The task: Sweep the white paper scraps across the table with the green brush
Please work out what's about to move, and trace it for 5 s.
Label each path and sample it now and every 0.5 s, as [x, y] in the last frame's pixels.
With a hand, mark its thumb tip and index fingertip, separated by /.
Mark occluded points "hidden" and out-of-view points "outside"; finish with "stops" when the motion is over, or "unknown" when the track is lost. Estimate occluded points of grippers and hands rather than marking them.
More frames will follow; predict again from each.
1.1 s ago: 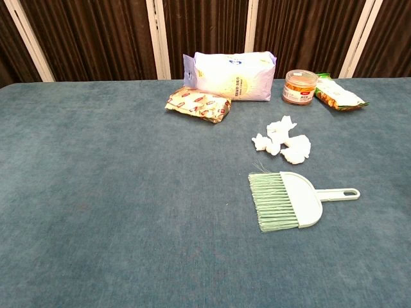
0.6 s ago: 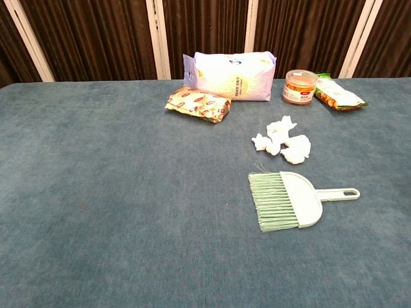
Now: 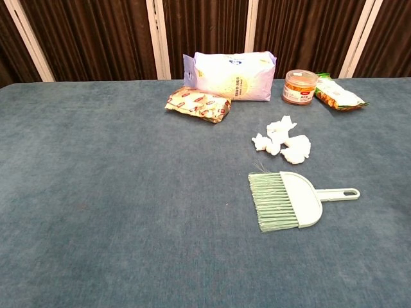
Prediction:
green hand brush: [293, 200] [293, 200] [293, 200] [293, 200] [292, 200] [291, 196] [293, 182] [294, 154] [272, 135] [281, 134] [329, 107]
small white paper scrap: [266, 144] [266, 144] [266, 144] [266, 144] [266, 144] [266, 144] [266, 144] [266, 144] hidden hidden [303, 118]
large white paper scrap: [281, 130] [281, 130] [281, 130] [281, 130] [281, 130] [281, 130] [281, 130] [281, 130] hidden hidden [304, 134]
robot hand: outside outside [360, 203]/[347, 178] [345, 198]/[339, 180] [341, 203]/[335, 187] [336, 194]/[330, 183] [340, 166]/[333, 156] [341, 135]/[335, 126] [315, 119]/[310, 108] [320, 114]/[314, 105] [372, 86]/[366, 77]

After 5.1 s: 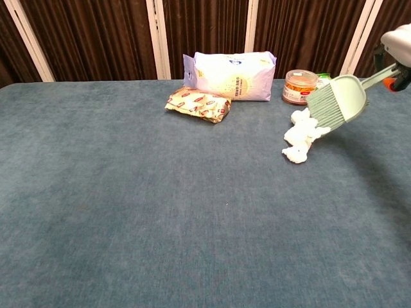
green hand brush: [340, 101] [293, 97] [277, 123] [313, 119] [346, 90] [301, 96] [284, 120] [315, 115] [352, 91] [325, 113] [294, 166]
small white paper scrap: [303, 118] [286, 123] hidden hidden [277, 121] [277, 121] hidden [283, 117] [294, 109] stops
large white paper scrap: [304, 134] [285, 145] hidden hidden [287, 144] [287, 144] [289, 143] [302, 135] [327, 118] hidden [327, 118]
rounded white paper scrap: [297, 151] [298, 150] [300, 150] [309, 144] [325, 137] [338, 137] [338, 137] [340, 137] stops
robot hand: [385, 80]/[379, 71] [336, 69]/[328, 60] [316, 95]/[309, 87] [352, 92]/[345, 83] [388, 62]/[381, 53] [341, 65]/[333, 56] [322, 93]/[315, 84] [353, 87]/[347, 78] [396, 58]/[387, 48] [375, 81]/[366, 70] [344, 141]/[336, 130]

